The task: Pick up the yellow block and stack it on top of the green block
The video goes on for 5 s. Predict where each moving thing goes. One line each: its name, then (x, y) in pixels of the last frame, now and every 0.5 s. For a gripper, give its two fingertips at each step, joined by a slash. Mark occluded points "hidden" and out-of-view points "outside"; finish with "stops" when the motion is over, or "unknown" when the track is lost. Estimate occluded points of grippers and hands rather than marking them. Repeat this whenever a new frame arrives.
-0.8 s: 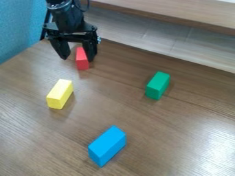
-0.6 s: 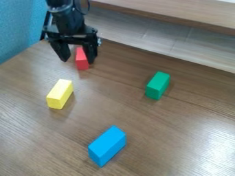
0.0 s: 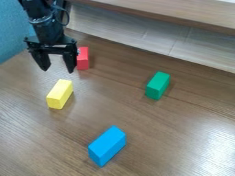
yellow block: (60, 94) (60, 94) (60, 94) (59, 94) (83, 78) (114, 61) (131, 62) (144, 67) (153, 71) (155, 74) (156, 76)
black robot gripper: (45, 71)/(70, 73) (39, 87)/(65, 89) (45, 97)/(71, 98) (48, 102)/(68, 104) (72, 87)/(92, 90) (103, 70)/(123, 73) (120, 70)/(139, 74) (132, 75)/(151, 79) (141, 78)/(159, 84) (143, 81)/(161, 87) (144, 82)/(163, 89)

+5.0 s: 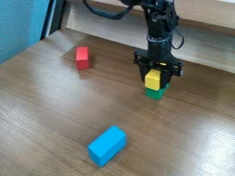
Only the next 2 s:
black robot gripper: (144, 82)/(163, 89) (142, 80)/(166, 88) (142, 76)/(168, 82) (124, 62)/(150, 66) (113, 53)/(140, 56)

